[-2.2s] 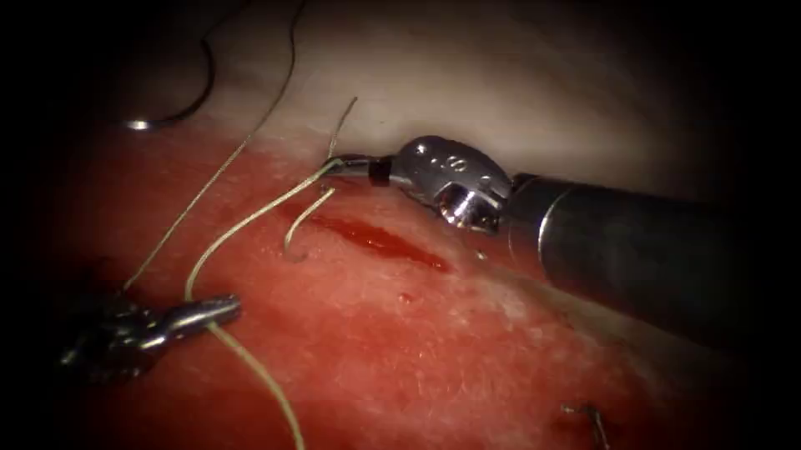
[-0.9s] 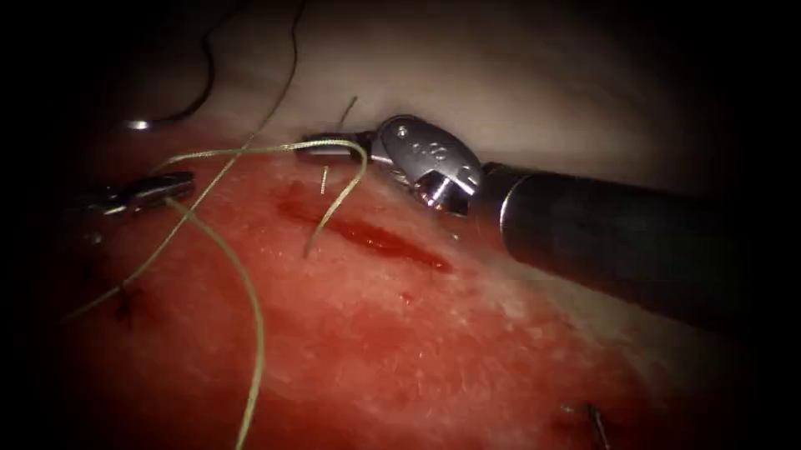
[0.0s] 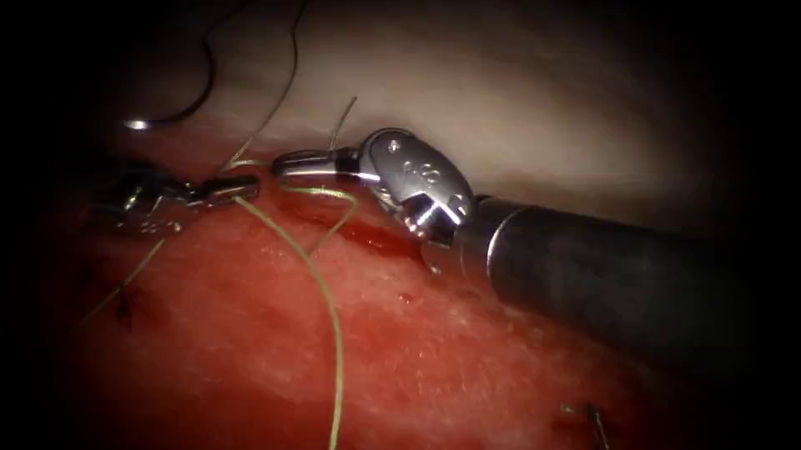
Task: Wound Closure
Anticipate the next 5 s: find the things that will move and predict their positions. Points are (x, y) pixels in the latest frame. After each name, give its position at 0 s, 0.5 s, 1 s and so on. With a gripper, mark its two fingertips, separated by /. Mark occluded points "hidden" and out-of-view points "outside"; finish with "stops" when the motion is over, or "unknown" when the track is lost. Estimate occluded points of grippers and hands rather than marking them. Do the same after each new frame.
green suture thread: (260, 216) (253, 221) (262, 219) (277, 212) (288, 214) (281, 221) (274, 218) (272, 213) (270, 208) (259, 198) (242, 184)
left gripper: (257, 183)/(257, 194) (247, 183)/(247, 194) (271, 168)/(270, 179) (289, 167)/(288, 178) (292, 178)/(291, 190) (300, 217)/(300, 230) (306, 225)/(304, 237) (298, 201)/(296, 214) (291, 177)/(289, 191) (286, 153)/(283, 167) (283, 129)/(280, 142)
right gripper: (275, 159)/(272, 169) (300, 154)/(298, 165) (293, 173)/(290, 182) (285, 180)/(282, 194) (275, 162)/(278, 203) (271, 120)/(271, 180) (270, 117)/(264, 175) (267, 137)/(263, 195) (264, 157)/(263, 216) (262, 177)/(263, 236) (259, 197)/(262, 257)

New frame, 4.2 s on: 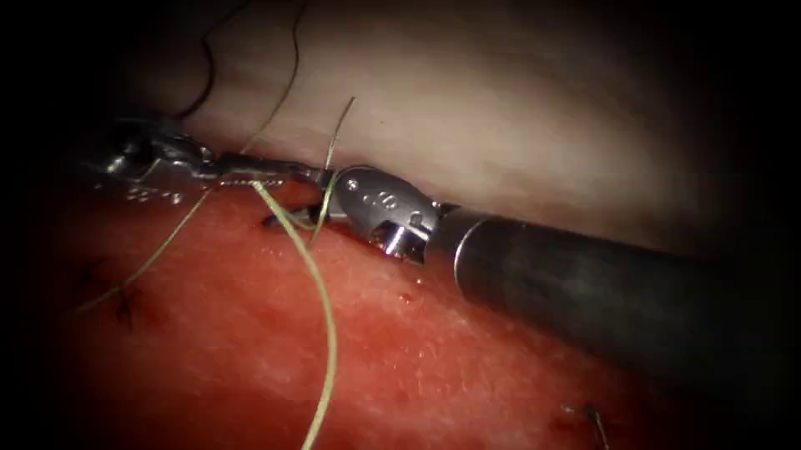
green suture thread: (269, 206) (252, 192) (236, 178) (228, 193) (220, 202) (232, 232) (250, 244) (266, 247) (269, 246) (273, 245) (275, 244)
left gripper: (288, 167)/(285, 181) (285, 144)/(282, 157) (282, 120)/(278, 132) (294, 132)/(290, 144) (293, 158)/(288, 169) (291, 203)/(286, 215) (303, 224)/(298, 236) (317, 232)/(310, 245) (316, 225)/(310, 237) (316, 218)/(310, 230) (314, 211)/(309, 224)
right gripper: (263, 165)/(263, 224) (261, 185)/(262, 245) (259, 205)/(262, 265) (263, 206)/(265, 265) (268, 193)/(273, 249) (299, 165)/(293, 209) (313, 157)/(302, 189) (319, 156)/(307, 177) (319, 159)/(310, 175) stops

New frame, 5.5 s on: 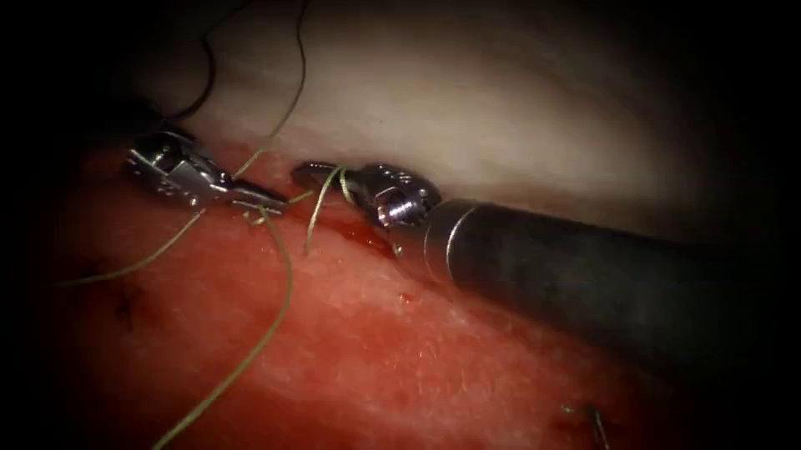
green suture thread: (257, 230) (238, 221) (259, 154) (263, 147) (263, 161) (263, 165) (263, 163) (263, 152) (249, 166) (225, 188) (231, 210)
left gripper: (288, 201)/(283, 212) (277, 105)/(273, 117) (308, 39)/(304, 51) outside outside outside outside (313, 6)/(309, 19) (273, 97)/(269, 109) (217, 190)/(211, 202) (226, 237)/(220, 250)
right gripper: (297, 167)/(293, 176) (305, 204)/(302, 212) (301, 239)/(297, 250) (297, 262)/(292, 272) (291, 285)/(286, 297) (291, 305)/(286, 317) (290, 317)/(281, 339) (287, 315)/(267, 365) (285, 267)/(262, 324) (255, 207)/(240, 263) (243, 171)/(232, 222)

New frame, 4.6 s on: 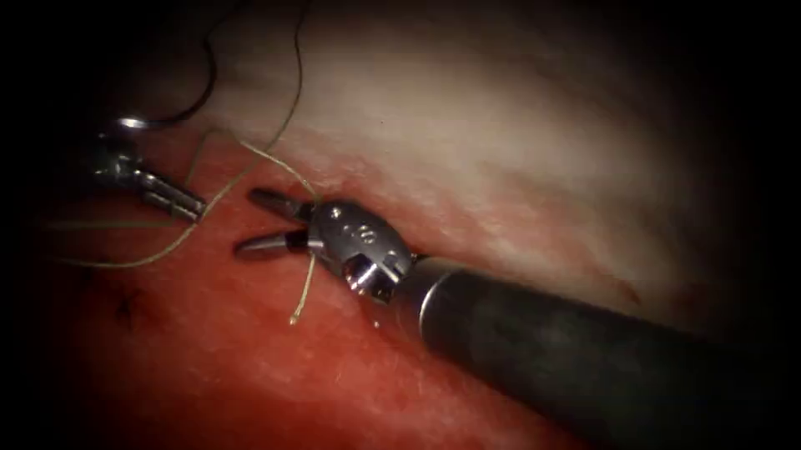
green suture thread: (220, 193) (234, 214) (247, 236) (251, 230) (247, 212) (244, 207) stops
left gripper: (205, 207)/(199, 220) (232, 244)/(225, 258) (258, 281)/(251, 295) (282, 262)/(275, 274) (282, 222)/(275, 234) (281, 215)/(274, 226) (278, 210)/(272, 222) (277, 205)/(270, 215) (276, 202)/(268, 212) (274, 200)/(267, 211) (267, 204)/(259, 215)
right gripper: (248, 195)/(234, 250) (242, 165)/(231, 215) (235, 136)/(229, 180) (259, 143)/(263, 191) (272, 177)/(284, 222) (277, 199)/(297, 240) (285, 225)/(309, 261) (290, 251)/(318, 286) (285, 259)/(319, 298) (275, 257)/(315, 301) (271, 270)/(310, 312)

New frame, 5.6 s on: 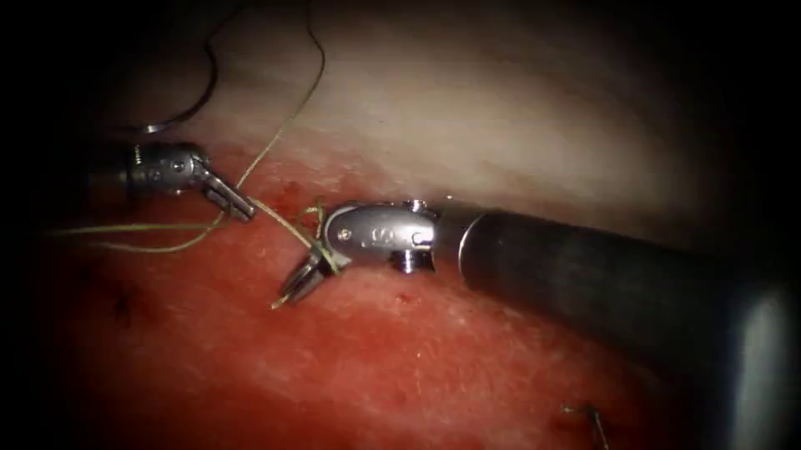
green suture thread: (240, 206) (215, 235) (221, 192) (239, 207) (253, 237) (245, 235) (237, 234) (233, 233) (233, 230) (233, 225) (239, 228)
curved suture needle: (192, 105) (189, 109) (218, 117) (229, 142) (265, 219) (260, 214) (255, 209) (252, 206) stops
left gripper: (254, 210)/(247, 220) (213, 274)/(205, 285) (187, 352)/(180, 364) (166, 398)/(160, 409) (152, 416)/(145, 426) (141, 424)/(134, 433) (129, 431)/(123, 440) (118, 435)/(111, 443) (106, 431)/(100, 440) (99, 417)/(93, 428) (133, 373)/(126, 386)
right gripper: (277, 299)/(284, 305) (287, 286)/(294, 294) (294, 274)/(303, 283) (318, 220)/(326, 230) (335, 195)/(342, 204) (332, 187)/(338, 197) (329, 180)/(333, 190) (329, 175)/(333, 186) (342, 167)/(346, 186) (364, 152)/(369, 191) (378, 146)/(380, 205)

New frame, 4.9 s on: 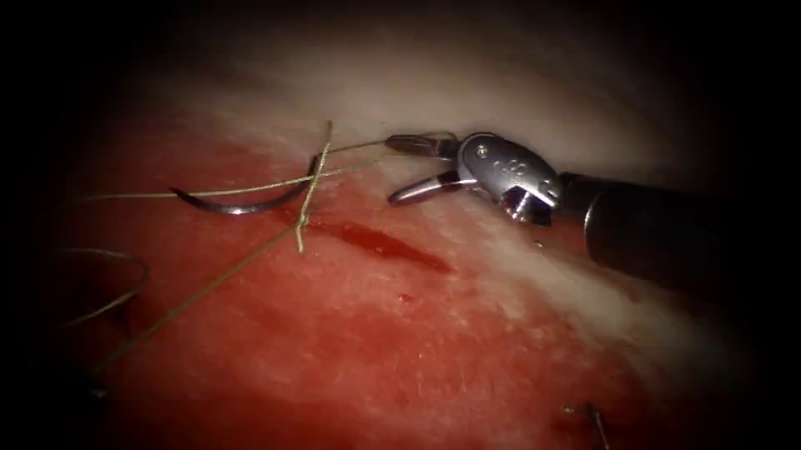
green suture thread: (233, 225) (265, 238) (264, 210) (263, 183) (263, 196) (265, 209) (279, 222) (292, 222) (297, 211) (284, 201) (278, 204)
left gripper: (106, 387)/(100, 399) (239, 318)/(232, 337) (264, 234)/(257, 251) (289, 150)/(282, 164) (303, 172)/(296, 185) (315, 194)/(309, 206) (320, 219)/(313, 232) (329, 222)/(323, 236) (310, 215)/(304, 228) (304, 196)/(297, 208) (312, 194)/(305, 206)
right gripper: (386, 143)/(388, 200) (349, 157)/(347, 224) (323, 182)/(324, 249) (297, 207)/(300, 274) (300, 184)/(297, 242) (310, 164)/(300, 212) (345, 162)/(330, 189) (364, 160)/(348, 180) (345, 184)/(331, 220) (326, 192)/(315, 239) (315, 186)/(304, 230)

